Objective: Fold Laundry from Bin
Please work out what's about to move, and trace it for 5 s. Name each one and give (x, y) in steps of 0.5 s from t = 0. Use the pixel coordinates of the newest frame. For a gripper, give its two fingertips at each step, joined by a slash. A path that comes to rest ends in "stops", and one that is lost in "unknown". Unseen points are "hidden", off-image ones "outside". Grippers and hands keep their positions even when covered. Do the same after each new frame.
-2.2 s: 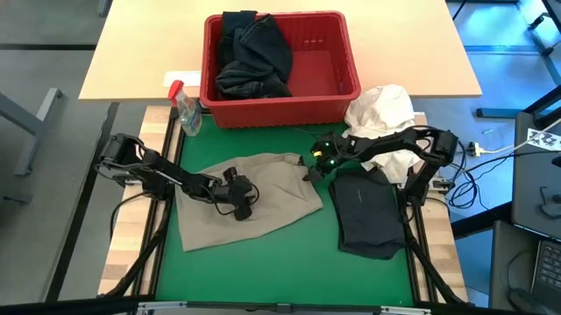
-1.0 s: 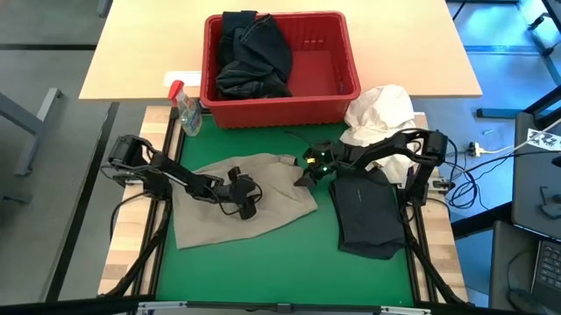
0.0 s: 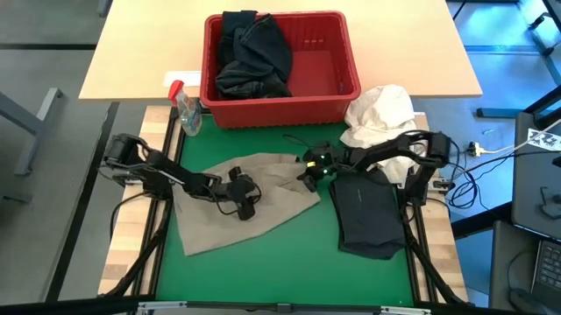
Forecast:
beige trousers: (242, 200) (260, 189) (262, 181) (258, 182) (256, 182) (247, 186) (233, 186) (231, 185) (229, 185) stops
left gripper: (250, 193)/(244, 176) (252, 192)/(245, 175) (260, 186)/(249, 171) (253, 186)/(242, 172) (241, 188)/(233, 175) (244, 189)/(235, 176) (233, 189)/(228, 176) (222, 199)/(219, 192) (217, 193)/(215, 186) (212, 187)/(210, 180) (211, 191)/(210, 185)
right gripper: (297, 178)/(297, 161) (313, 166)/(312, 161) (300, 159)/(300, 154) (289, 156)/(290, 152) (283, 156)/(284, 153) (259, 164)/(261, 160) (250, 167)/(252, 163) (248, 167)/(250, 163) (243, 172)/(245, 166) (238, 177)/(240, 169) (240, 180)/(242, 170)

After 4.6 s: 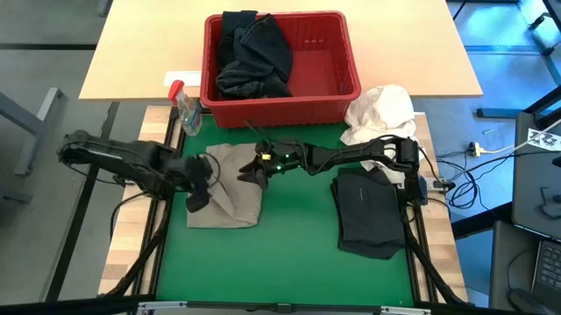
beige trousers: (226, 186) (226, 186) (226, 186) (225, 186) (224, 186) (221, 192) (222, 198) (222, 204) (224, 210) (222, 217) (220, 224)
left gripper: (211, 186)/(209, 179) (211, 193)/(210, 187) (211, 200)/(210, 195) (210, 207)/(210, 202) (209, 206)/(209, 201) (209, 205)/(209, 200) (212, 209)/(212, 204) (216, 213)/(215, 208) (221, 218)/(219, 213) (225, 227)/(223, 223) (228, 236)/(225, 233)
right gripper: (238, 179)/(239, 170) (241, 180)/(242, 170) (244, 181)/(245, 171) (246, 183)/(248, 172) (245, 185)/(248, 173) (245, 184)/(248, 172) (246, 210)/(247, 197) (246, 236)/(246, 221) (243, 248)/(243, 233) (243, 245)/(244, 231) (245, 243)/(248, 229)

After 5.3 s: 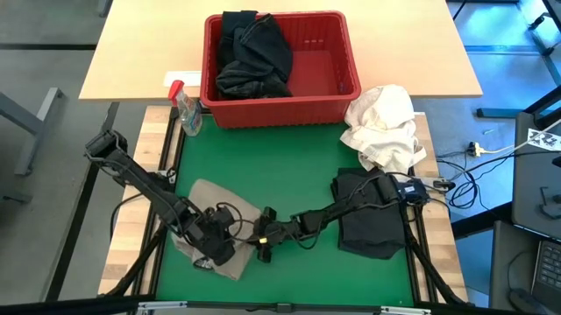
beige trousers: (218, 228) (221, 230) (224, 232) (228, 233) (233, 234) (237, 236) (239, 236) (239, 236) (237, 232) (237, 227) (236, 225)
left gripper: (230, 242)/(226, 239) (224, 247)/(221, 244) (219, 252)/(217, 248) (220, 258)/(219, 255) (224, 265)/(222, 261) (228, 272)/(226, 268) (234, 273)/(233, 269) (242, 278)/(240, 271) (252, 288)/(249, 271) (243, 280)/(238, 264) (232, 282)/(229, 268)
right gripper: (246, 242)/(250, 228) (244, 246)/(246, 232) (241, 250)/(242, 236) (247, 255)/(248, 241) (256, 260)/(257, 245) (266, 264)/(266, 249) (269, 268)/(270, 256) (269, 264)/(271, 254) (268, 256)/(269, 250) stops

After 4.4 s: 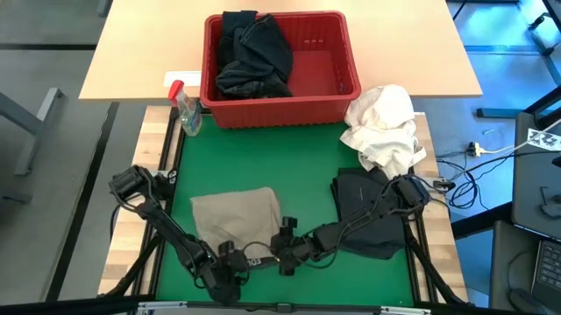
beige trousers: (237, 227) (236, 226) (235, 224) (235, 223) (235, 222) (233, 220) (231, 220) (230, 220) (231, 220) (235, 217) (237, 216)
left gripper: (245, 279)/(240, 263) (234, 281)/(231, 267) (224, 283)/(222, 270) (227, 277)/(222, 264) (230, 270)/(223, 258) (229, 270)/(222, 258) (223, 275)/(216, 259) (219, 264)/(209, 249) (221, 262)/(209, 248) (218, 255)/(205, 241) (221, 253)/(209, 240)
right gripper: (268, 252)/(269, 247) (267, 253)/(268, 248) (266, 254)/(267, 249) (271, 259)/(272, 250) (274, 264)/(276, 252) (263, 256)/(266, 248) stops

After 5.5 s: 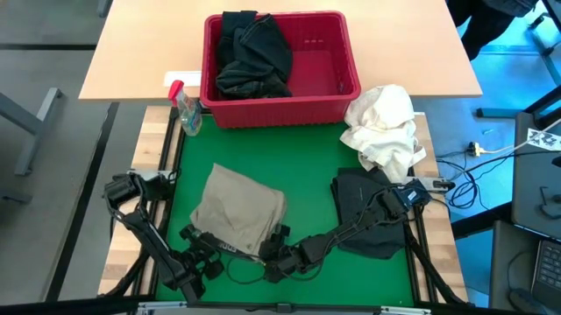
beige trousers: (238, 214) (239, 217) (240, 219) (242, 222) (248, 228) (256, 234) (261, 240) stops
left gripper: (221, 247)/(210, 236) (214, 245)/(203, 233) (210, 246)/(201, 235) (218, 240)/(212, 229) (226, 246)/(220, 235) (232, 257)/(227, 245) (237, 263)/(232, 250) (238, 250)/(233, 237) (239, 237)/(233, 223) (245, 219)/(238, 206) (253, 206)/(246, 196)
right gripper: (260, 255)/(263, 248) (261, 258)/(264, 248) (261, 260)/(264, 249) (247, 261)/(251, 247) (257, 261)/(260, 246) (273, 261)/(276, 246) (286, 257)/(289, 244) (284, 240)/(285, 228) (281, 223)/(282, 212) (290, 213)/(290, 202) (314, 216)/(314, 204)

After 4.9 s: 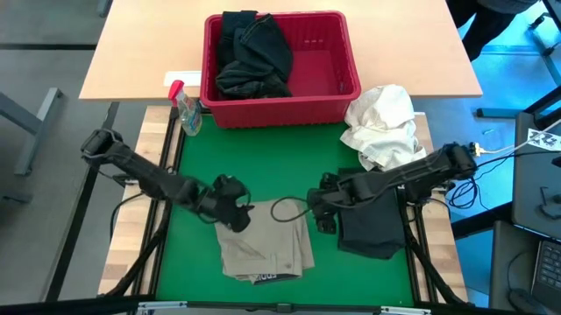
beige trousers: (264, 241) (264, 241) (264, 241) (266, 243) (268, 247) (274, 249) (283, 245) (293, 242) (311, 232) (326, 228) (336, 243)
left gripper: (253, 207)/(245, 197) (251, 202)/(248, 193) (253, 202)/(252, 196) (254, 208)/(254, 203) (257, 216)/(257, 211) (264, 221)/(264, 215) (273, 219)/(274, 214) (282, 217)/(283, 212) (293, 211)/(294, 206) (303, 209)/(303, 204) (308, 224)/(309, 219)
right gripper: (313, 215)/(313, 203) (319, 221)/(319, 209) (319, 224)/(321, 210) (316, 224)/(317, 210) (310, 225)/(311, 215) (307, 225)/(307, 219) (311, 222)/(311, 218) (314, 220)/(315, 216) (326, 214)/(326, 210) (337, 212)/(337, 208) (345, 227)/(345, 223)

